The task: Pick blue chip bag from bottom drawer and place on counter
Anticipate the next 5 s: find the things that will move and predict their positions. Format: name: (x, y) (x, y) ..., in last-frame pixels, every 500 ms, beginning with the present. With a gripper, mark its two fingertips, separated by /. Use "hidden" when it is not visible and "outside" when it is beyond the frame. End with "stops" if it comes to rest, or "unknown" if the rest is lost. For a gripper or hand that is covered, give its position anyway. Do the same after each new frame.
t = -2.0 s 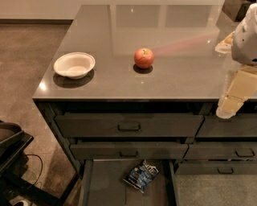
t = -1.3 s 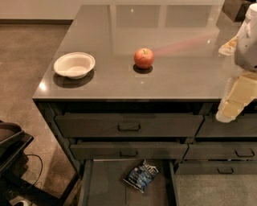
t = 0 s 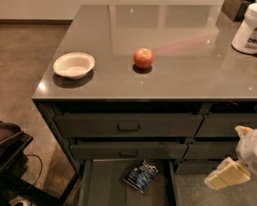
robot gripper: (207, 183)/(237, 128) (203, 188)/(234, 138) (191, 197)/(224, 155) (180, 202)/(214, 169) (179, 201)/(214, 169) (168, 199)/(203, 175) (157, 198)/(192, 181) (154, 199)/(187, 182) (147, 204)/(177, 187) (142, 204)/(170, 192) (139, 204)/(167, 192)

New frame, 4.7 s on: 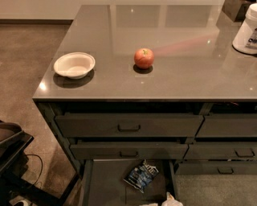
robot gripper: (140, 204)/(168, 193) (138, 204)/(167, 192) (132, 201)/(161, 190) (131, 201)/(159, 187) (130, 198)/(157, 181) (130, 196)/(156, 176) (129, 195)/(154, 175) (128, 194)/(152, 174) (126, 192)/(149, 171) (130, 186)/(144, 173) (134, 182)/(140, 176)

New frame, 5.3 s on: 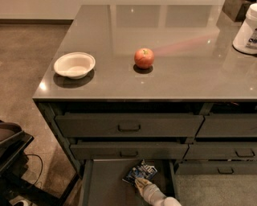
blue chip bag: (140, 175) (140, 175) (140, 175) (151, 172) (160, 170) (167, 170) (167, 171) (172, 173) (178, 171) (183, 169) (186, 167)
robot gripper: (136, 180)/(138, 179) (136, 180)/(138, 179) (137, 179)/(139, 177) (149, 174)/(151, 171) (160, 169)/(162, 166) (167, 166)/(169, 164) (167, 167)/(169, 165) (174, 171)/(175, 168) (180, 169)/(182, 165) (185, 166)/(187, 163) (188, 165)/(190, 162)

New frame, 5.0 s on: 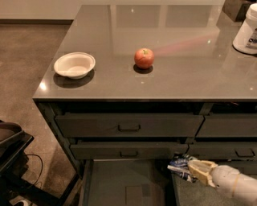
blue chip bag: (186, 167) (197, 160) (203, 155) (205, 146) (207, 132) (211, 117) (218, 96) (210, 65) (190, 56) (180, 65) (181, 65)
robot gripper: (188, 165)/(190, 162) (203, 158)/(204, 154) (208, 152)/(209, 148) (210, 142)/(211, 138) (215, 124)/(216, 120) (221, 106)/(222, 102) (229, 83)/(231, 78) (221, 51)/(222, 46) (200, 43)/(201, 39) (189, 52)/(190, 48) (189, 53)/(190, 49)

